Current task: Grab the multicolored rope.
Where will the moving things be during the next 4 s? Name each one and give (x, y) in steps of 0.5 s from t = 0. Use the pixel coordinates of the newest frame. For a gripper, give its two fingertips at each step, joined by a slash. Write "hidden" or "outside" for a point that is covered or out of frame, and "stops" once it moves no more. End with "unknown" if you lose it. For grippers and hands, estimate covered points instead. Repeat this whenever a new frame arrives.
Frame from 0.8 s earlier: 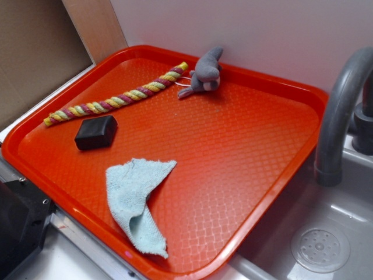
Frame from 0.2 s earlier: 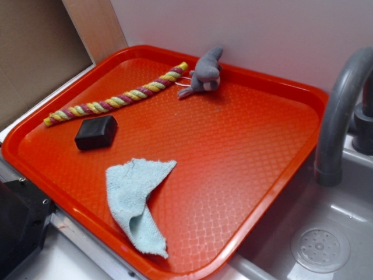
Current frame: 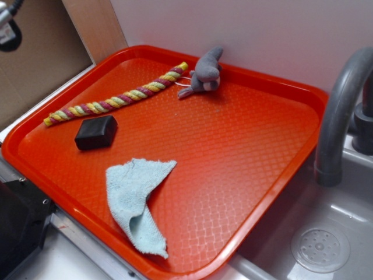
multicolored twisted rope: (119, 101) (119, 101) (119, 101) (119, 101) (119, 101) (118, 100) (115, 100) (83, 67) (51, 35)
robot's right gripper: outside/(15, 36) (35, 40)/(54, 49) (76, 54)/(94, 60) (108, 69)/(131, 81) (125, 93)/(144, 106) (129, 96)/(143, 105) (129, 99)/(137, 105) (114, 85)/(124, 93) (64, 23)/(81, 26)

